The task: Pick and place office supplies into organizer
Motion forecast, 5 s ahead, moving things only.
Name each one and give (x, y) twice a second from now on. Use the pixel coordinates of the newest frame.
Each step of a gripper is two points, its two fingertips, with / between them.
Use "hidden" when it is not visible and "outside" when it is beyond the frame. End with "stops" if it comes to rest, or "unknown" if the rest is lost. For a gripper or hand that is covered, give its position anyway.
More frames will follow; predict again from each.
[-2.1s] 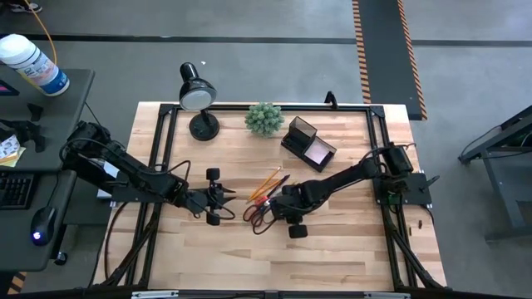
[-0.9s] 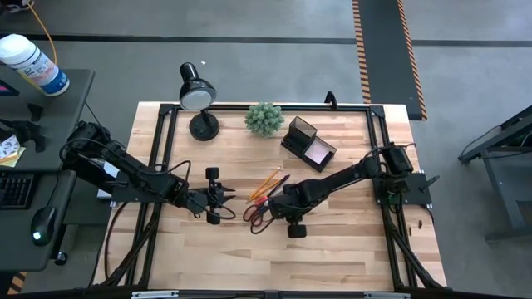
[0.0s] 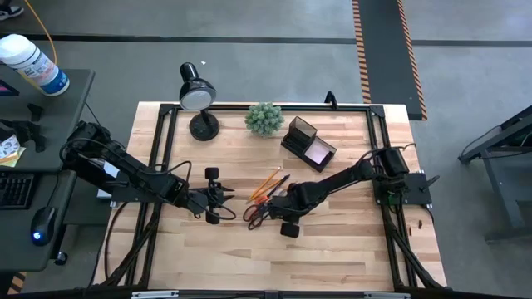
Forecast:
gray pen: hidden hidden hidden hidden (291, 204) (288, 195) (282, 154) (287, 137) hidden hidden hidden
robot's right gripper: (287, 215)/(288, 211) (289, 215)/(290, 211) (290, 214)/(290, 212) (297, 215)/(297, 215) (306, 206)/(306, 206) (316, 181)/(316, 180) (301, 154)/(301, 154) (292, 141)/(292, 141) (292, 138)/(292, 138) (291, 139)/(292, 139) (287, 143)/(289, 140)

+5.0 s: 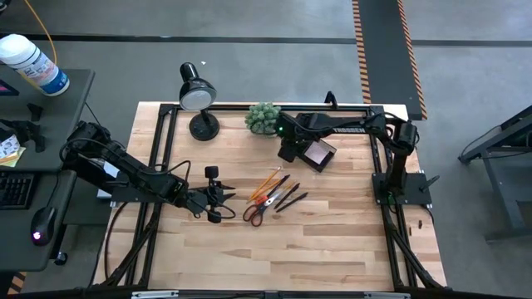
black pen with grip: (287, 196) (287, 196) (287, 196) hidden hidden hidden hidden hidden hidden (290, 209) (290, 209)
robot's right gripper: (287, 143)/(289, 140) (285, 184)/(285, 180) (277, 203)/(276, 199) (275, 205)/(271, 197) (273, 206)/(269, 199) (272, 206)/(270, 201) (272, 205)/(272, 205) (275, 201)/(275, 201) (300, 203)/(299, 201) (303, 204)/(302, 198) (301, 208)/(299, 203)

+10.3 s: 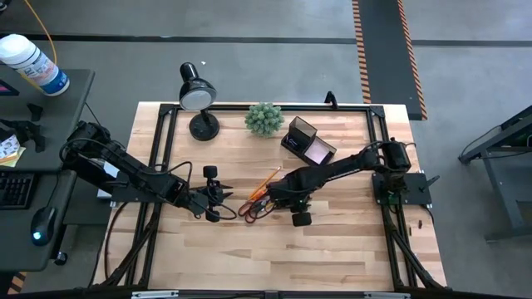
black pen with grip: hidden hidden hidden (288, 201) (288, 201) (288, 201) (288, 200) (288, 199) (288, 199) (289, 196) (293, 185)
robot's right gripper: (295, 208)/(294, 204) (296, 206)/(295, 202) (298, 206)/(298, 201) (297, 205)/(296, 201) (296, 202)/(295, 198) (296, 203)/(296, 199) (299, 204)/(298, 200) (299, 204)/(299, 202) (299, 203)/(299, 201) (300, 201)/(300, 200) (305, 177)/(305, 176)

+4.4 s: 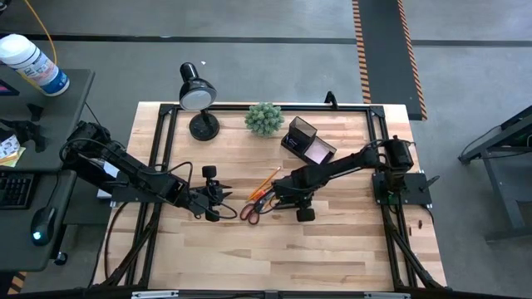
black pen with grip: (288, 199) (291, 190) (299, 169) (306, 147) (314, 125) (318, 120) (316, 119) (312, 123) (311, 125) (310, 127) hidden
robot's right gripper: (300, 202)/(300, 201) (304, 186)/(303, 185) (308, 157)/(308, 156) (320, 137)/(320, 136) (323, 123)/(323, 122) (324, 118)/(323, 117) (329, 112)/(328, 111) (324, 116)/(323, 116) (320, 119)/(319, 118) (321, 122)/(317, 119) (311, 121)/(308, 117)

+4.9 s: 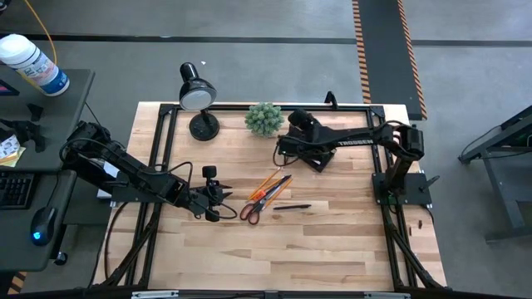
robot's right gripper: (315, 119)/(310, 115) (303, 175)/(302, 170) (310, 200)/(310, 196) (303, 208)/(303, 203) (301, 208)/(301, 204) (298, 209)/(298, 204) (298, 211)/(298, 208) (299, 212)/(298, 211) (299, 190)/(299, 189) (309, 140)/(308, 139) (326, 115)/(326, 114)

